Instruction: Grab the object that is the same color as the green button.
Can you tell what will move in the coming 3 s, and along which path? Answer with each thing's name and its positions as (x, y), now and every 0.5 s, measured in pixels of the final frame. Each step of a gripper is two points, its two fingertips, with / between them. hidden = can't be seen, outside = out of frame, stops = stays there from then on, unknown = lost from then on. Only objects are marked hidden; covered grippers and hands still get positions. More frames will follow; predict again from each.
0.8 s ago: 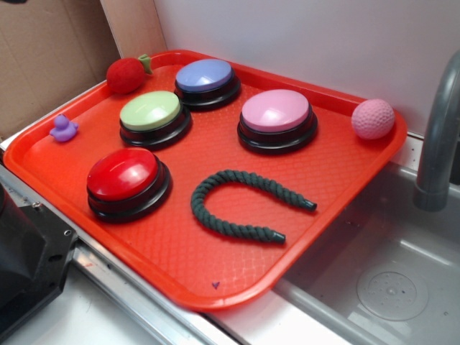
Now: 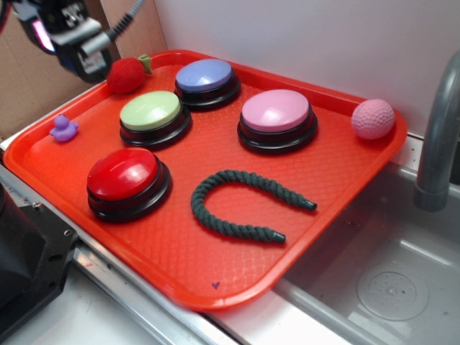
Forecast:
dark green rope: (244, 205) (244, 205) (244, 205) (242, 203) (240, 201) (238, 188) (225, 132)
robot's right gripper: (67, 56)/(99, 76) (154, 120)/(183, 149) (183, 154)/(210, 188) (205, 174)/(229, 207) (218, 182)/(231, 196) (222, 184)/(228, 193) (216, 92)/(226, 98)

